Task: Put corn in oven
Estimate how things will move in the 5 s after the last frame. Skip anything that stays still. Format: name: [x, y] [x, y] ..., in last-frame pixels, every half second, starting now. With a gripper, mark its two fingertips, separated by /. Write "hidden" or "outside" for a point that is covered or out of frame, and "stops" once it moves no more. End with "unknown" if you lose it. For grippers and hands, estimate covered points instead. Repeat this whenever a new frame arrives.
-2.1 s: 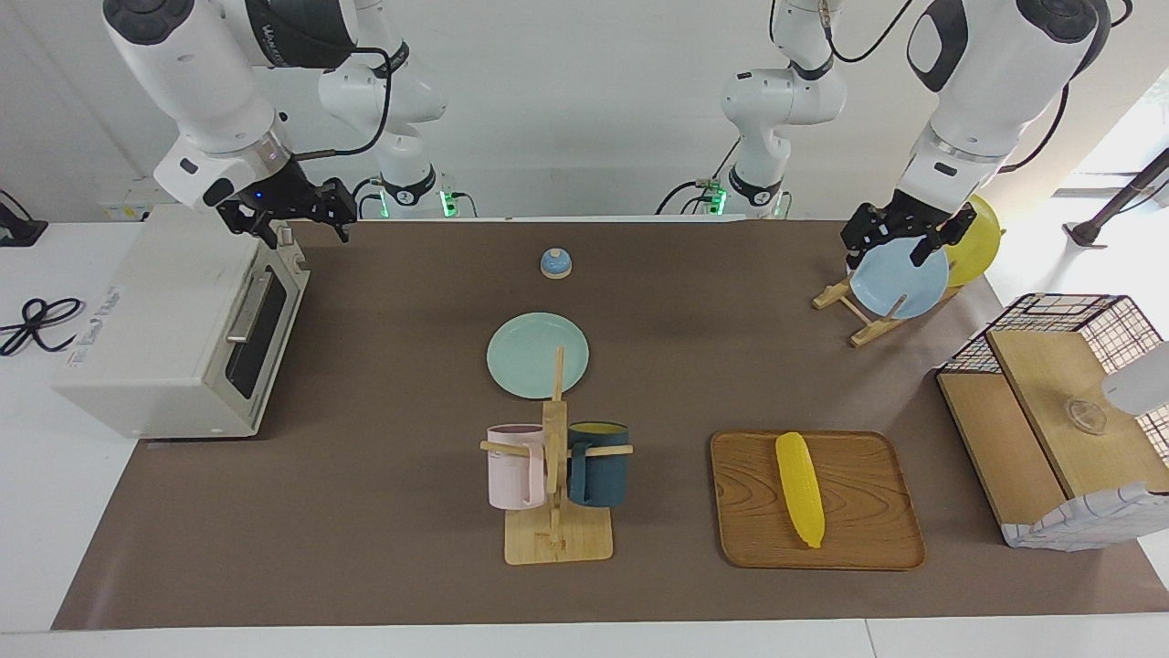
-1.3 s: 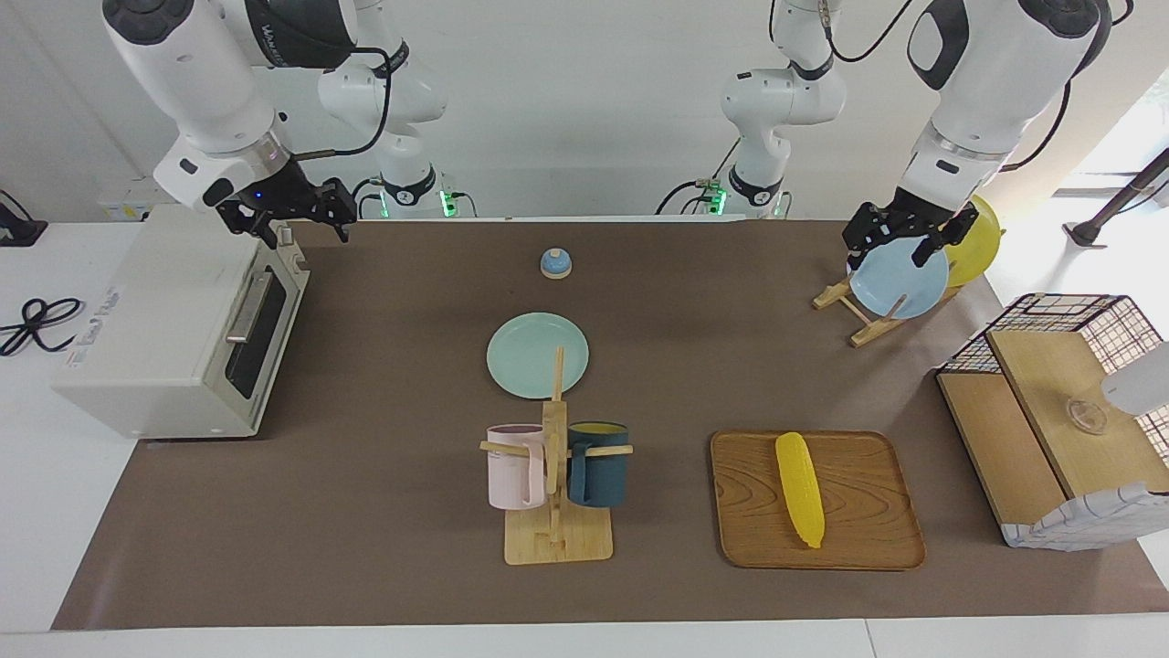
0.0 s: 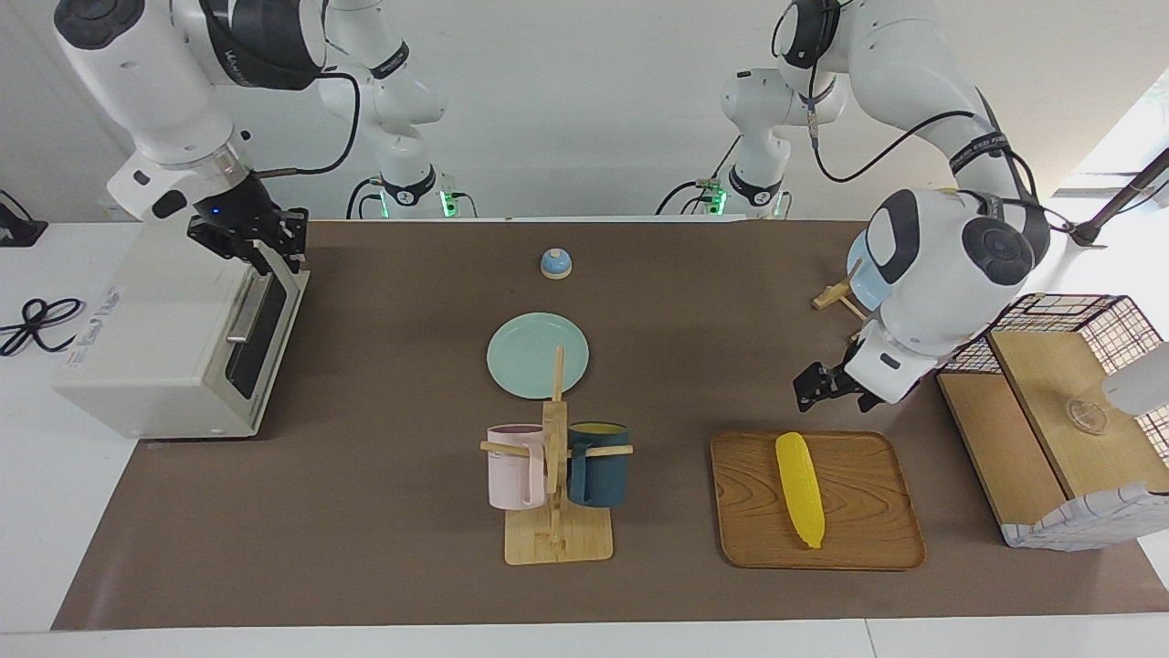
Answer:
yellow corn cob: [800, 488] [800, 488] [800, 488] [800, 488] [794, 480] [754, 426] [676, 375] [579, 349] [544, 354] [537, 354] [533, 353]
oven door with glass window: [263, 336] [263, 336] [263, 336] [263, 336] [263, 336] [273, 337] [290, 343] [309, 350] [318, 359] stops
robot's left gripper: [810, 404]/[866, 403] [793, 474]/[848, 473] [780, 486]/[833, 485] [785, 486]/[826, 486] [783, 479]/[814, 478] [746, 432]/[777, 427] [645, 362]/[675, 357] [550, 350]/[578, 348] [528, 357]/[556, 356] [522, 355]/[565, 353] [580, 345]/[631, 341]
robot's right gripper: [264, 269]/[297, 267] [268, 294]/[269, 294] [253, 303]/[253, 303] [253, 311]/[253, 311] [248, 313]/[248, 313] [275, 317]/[275, 317] [328, 337]/[328, 337] [358, 363]/[359, 363] [366, 369]/[367, 369] [379, 368]/[380, 368] [361, 370]/[403, 367]

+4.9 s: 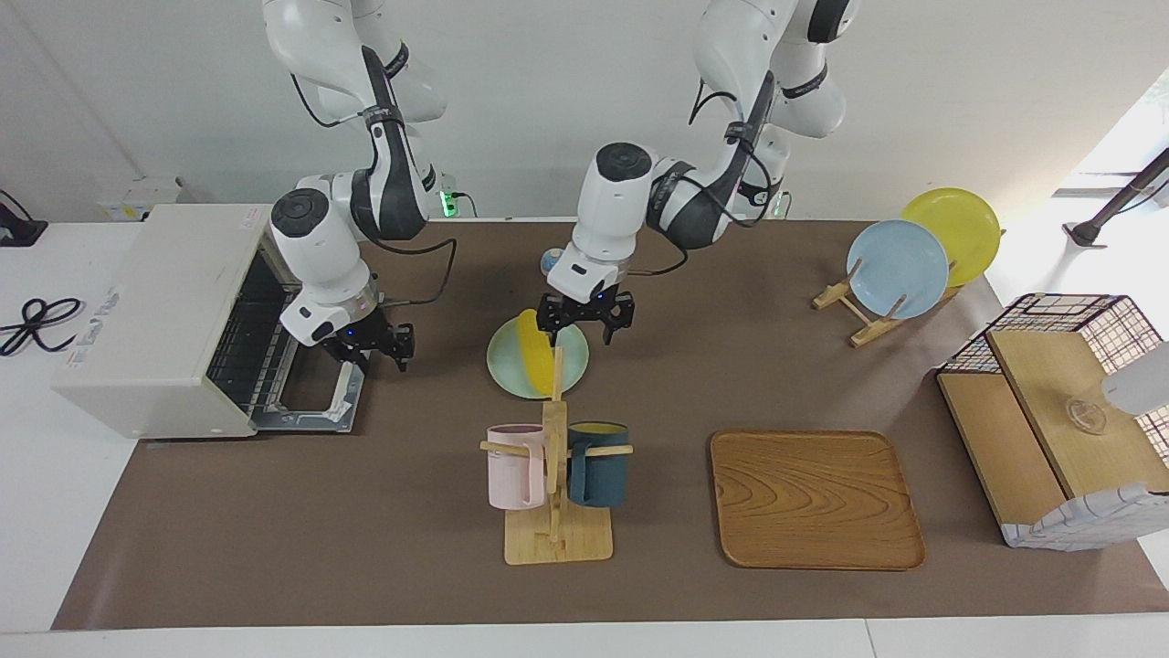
yellow corn cob: [533, 353] [533, 353] [533, 353] [533, 353] [533, 350] [483, 337] [425, 313] [324, 312] [248, 342] stops
light green plate: [537, 355] [537, 355] [537, 355] [537, 355] [534, 353] [498, 336] [437, 315] [338, 317] [268, 344] [256, 342] [251, 340]
robot's left gripper: [555, 347]/[605, 344] [672, 349]/[725, 342] [797, 350]/[853, 344] [868, 289]/[926, 286] [869, 249]/[930, 245] [875, 248]/[937, 244] [871, 276]/[933, 272] [867, 266]/[929, 263] stops
robot's right gripper: [368, 371]/[401, 369] [412, 359]/[465, 355] [555, 342]/[606, 339] [576, 365]/[614, 364] [581, 360]/[584, 360] [547, 336]/[549, 336] [453, 311]/[454, 311] [366, 330]/[368, 330] [312, 346]/[313, 347] [303, 340]/[305, 340] [296, 343]/[298, 343]

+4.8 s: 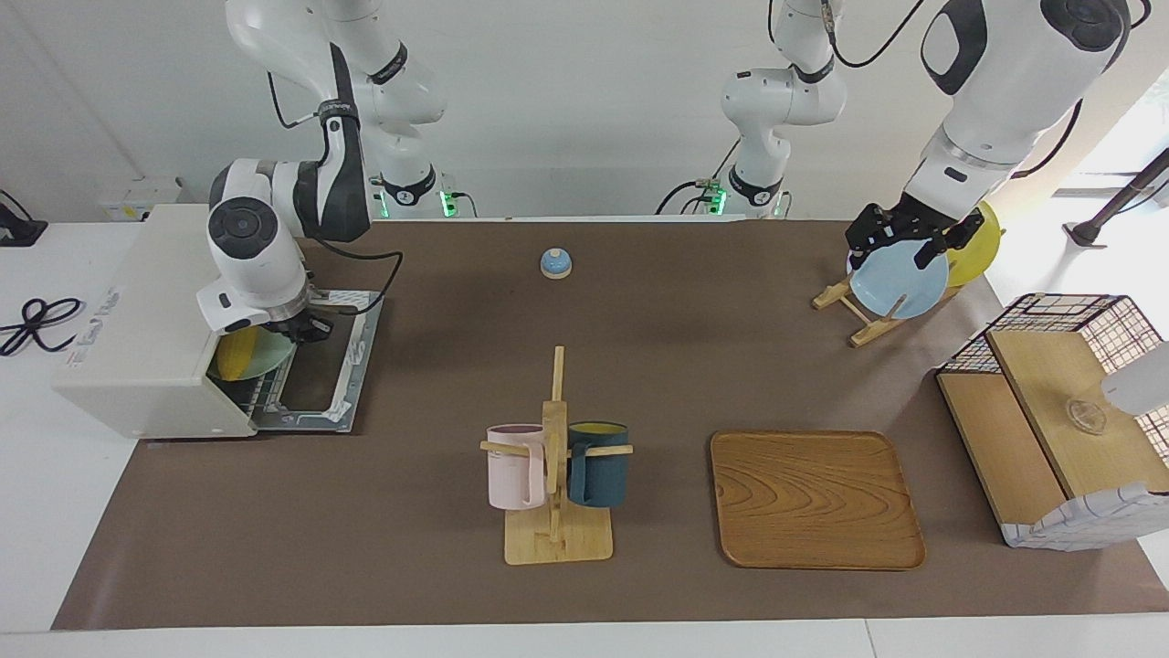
yellow corn cob: [239, 338] [252, 336] [262, 334] [253, 336] [263, 335] [268, 334] [267, 334] [269, 333] [269, 333] [267, 332] [257, 329]
robot's right gripper: [295, 341]/[297, 342] [291, 343]/[314, 349] [287, 341]/[310, 346] [298, 340]/[299, 340] [291, 334]/[296, 335] [327, 342]/[328, 342] [387, 360]/[388, 360] [381, 361]/[381, 361] [378, 359]/[378, 359] [372, 358]/[373, 358] [363, 349]/[364, 349]

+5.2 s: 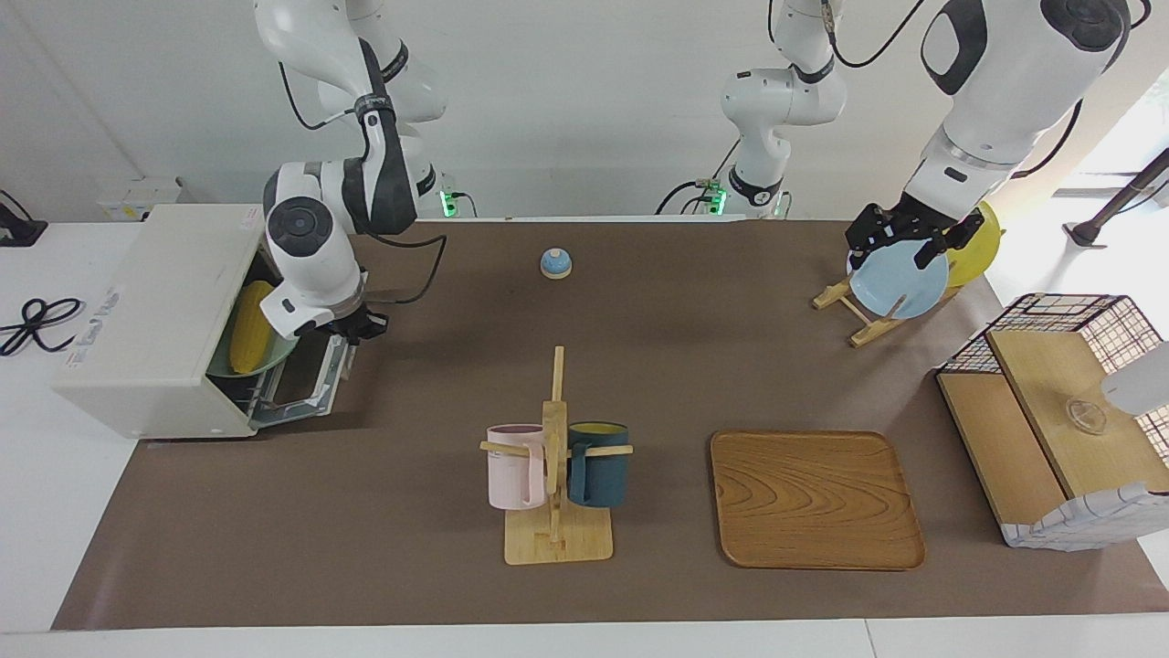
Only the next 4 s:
light green plate: [250, 334] [238, 333] [230, 334] stops
oven door with glass window: [309, 351] [290, 341] [274, 338] [263, 336] stops
robot's right gripper: [353, 340]/[354, 341] [305, 316]/[305, 316] [273, 307]/[273, 307] [259, 296]/[260, 296] [268, 293]/[269, 293] [268, 276]/[311, 273] [255, 266]/[319, 264] stops

